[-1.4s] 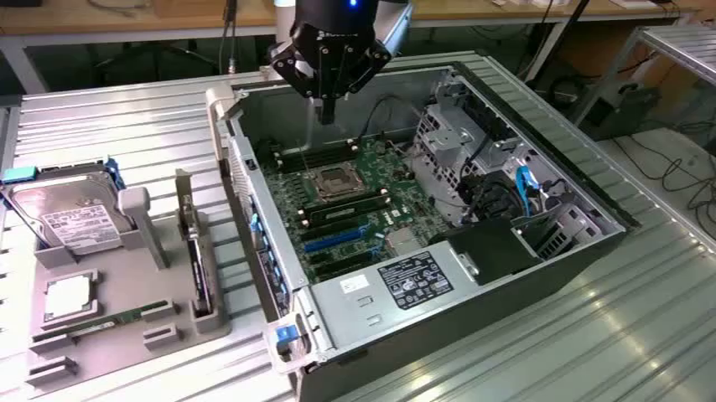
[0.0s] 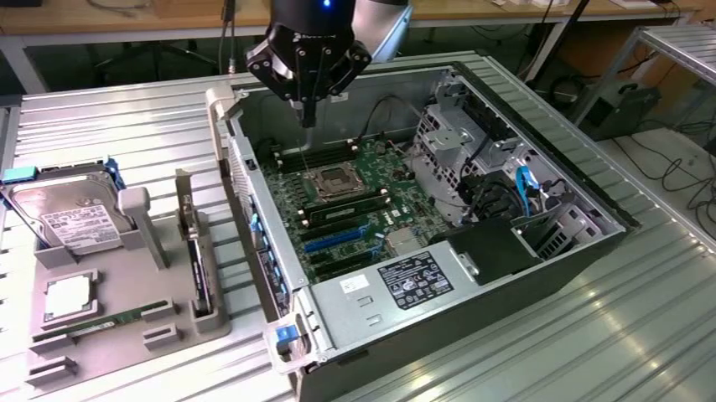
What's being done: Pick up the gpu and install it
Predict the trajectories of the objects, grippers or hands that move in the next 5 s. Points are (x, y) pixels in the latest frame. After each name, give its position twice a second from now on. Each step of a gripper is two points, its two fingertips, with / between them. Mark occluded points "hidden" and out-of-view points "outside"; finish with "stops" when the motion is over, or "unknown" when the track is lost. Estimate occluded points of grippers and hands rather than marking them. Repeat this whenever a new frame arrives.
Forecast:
gripper: (307, 122)/(306, 122) (305, 122)/(304, 122) (304, 122)/(303, 122) (302, 123)/(302, 123) (301, 123)/(300, 123) (298, 123)/(297, 123) (295, 124)/(295, 124) (293, 124)/(292, 124) (291, 124)/(290, 125) stops

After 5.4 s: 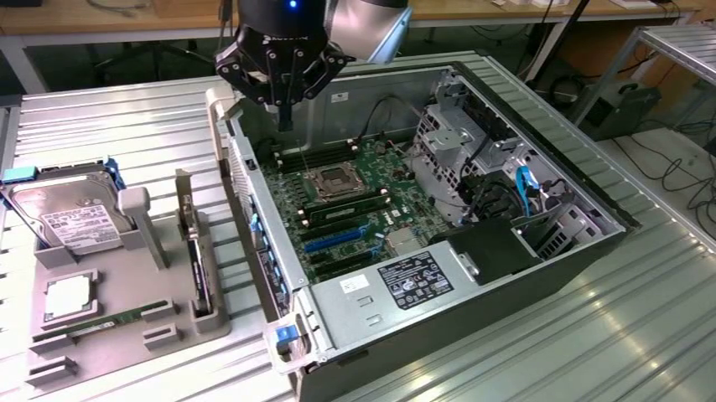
gripper: (284, 126)/(283, 126) (281, 126)/(281, 126) (279, 126)/(278, 126) (277, 127)/(276, 127) (274, 127)/(273, 127) (271, 128)/(270, 128) (269, 128)/(268, 128) (267, 128)/(266, 128) (264, 129)/(263, 129) stops

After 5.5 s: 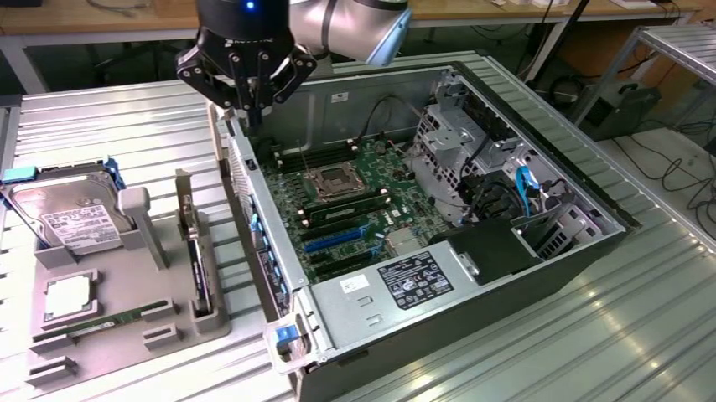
gripper: (255, 130)/(255, 130) (252, 131)/(252, 131) (250, 131)/(249, 131) (246, 132)/(246, 132) (244, 132)/(243, 132) (241, 133)/(240, 133) (237, 133)/(237, 133) (234, 134)/(234, 134) (231, 134)/(231, 134) (228, 135)/(228, 135) (224, 136)/(223, 136)

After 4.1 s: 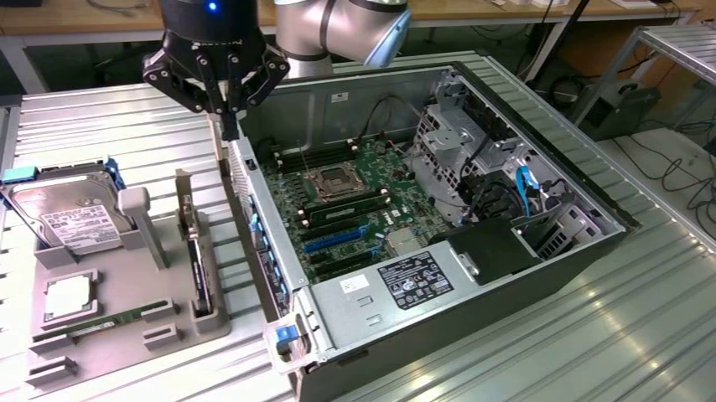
gripper: (231, 134)/(230, 135) (228, 135)/(227, 135) (223, 136)/(222, 136) (218, 137)/(217, 137) (214, 137)/(213, 137) (210, 138)/(209, 138) (206, 139)/(205, 139) stops

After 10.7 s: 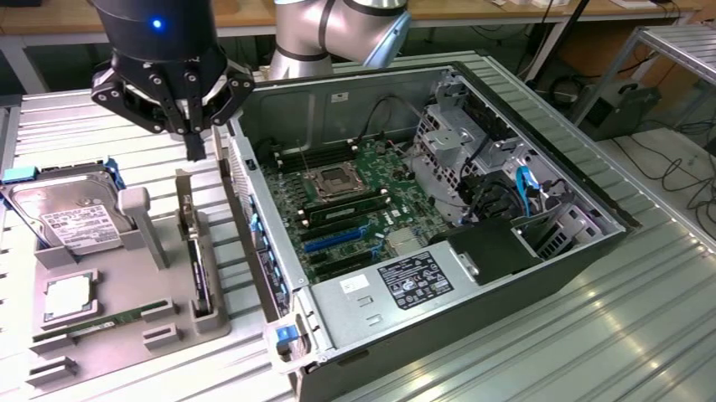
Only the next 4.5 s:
gripper: (198, 154)/(197, 154) (197, 155)/(196, 155) (197, 156)/(196, 156) (196, 157)/(195, 157) (195, 159)/(194, 159) (195, 162)/(195, 162) (196, 166)/(196, 166) (198, 171)/(197, 171) (199, 175)/(198, 175) (200, 178)/(199, 178)

